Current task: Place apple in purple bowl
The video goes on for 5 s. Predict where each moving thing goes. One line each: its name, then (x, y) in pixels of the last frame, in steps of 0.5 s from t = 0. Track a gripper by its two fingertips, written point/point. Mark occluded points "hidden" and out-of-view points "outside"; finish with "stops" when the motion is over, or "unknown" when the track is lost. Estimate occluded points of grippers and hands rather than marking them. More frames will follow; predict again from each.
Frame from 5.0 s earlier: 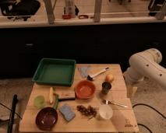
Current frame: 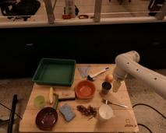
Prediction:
robot's right gripper: (115, 92)/(114, 77) (114, 91)/(114, 76) (113, 89)/(113, 75) (113, 88)/(114, 75) (113, 87)/(114, 74) (115, 85)/(113, 72) (118, 85)/(112, 72) (118, 85)/(112, 72) (117, 86)/(109, 73) (113, 85)/(108, 78) (111, 81)/(110, 80)

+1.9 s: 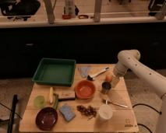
red-orange apple: (109, 78) (109, 78) (109, 78) (109, 78) (109, 78) (110, 78) (111, 77) (108, 78) (104, 80) (100, 81) (96, 83)
robot's right gripper: (113, 87)/(114, 74) (114, 85)/(114, 72) (117, 85)/(112, 72) (119, 85)/(112, 72) (117, 86)/(110, 73) (113, 86)/(107, 77) (111, 82)/(110, 80) (110, 79)/(109, 78) (105, 76)/(104, 75) (98, 74)/(97, 73) (95, 76)/(95, 76)

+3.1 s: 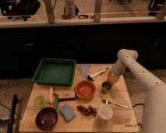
red-orange apple: (111, 77) (107, 79) (103, 80) (99, 82) (95, 83) (91, 85) (87, 86) (83, 88) (79, 89) (75, 91) (71, 92)
robot's right gripper: (111, 81)/(110, 80) (109, 79)/(108, 78) (104, 75)/(103, 74) (96, 74)/(96, 73) (95, 77)/(94, 76) (91, 79)/(90, 78) (85, 81)/(84, 80) (81, 84)/(79, 82) (78, 87)/(77, 86) (74, 90)/(73, 90) (69, 94)/(68, 93)

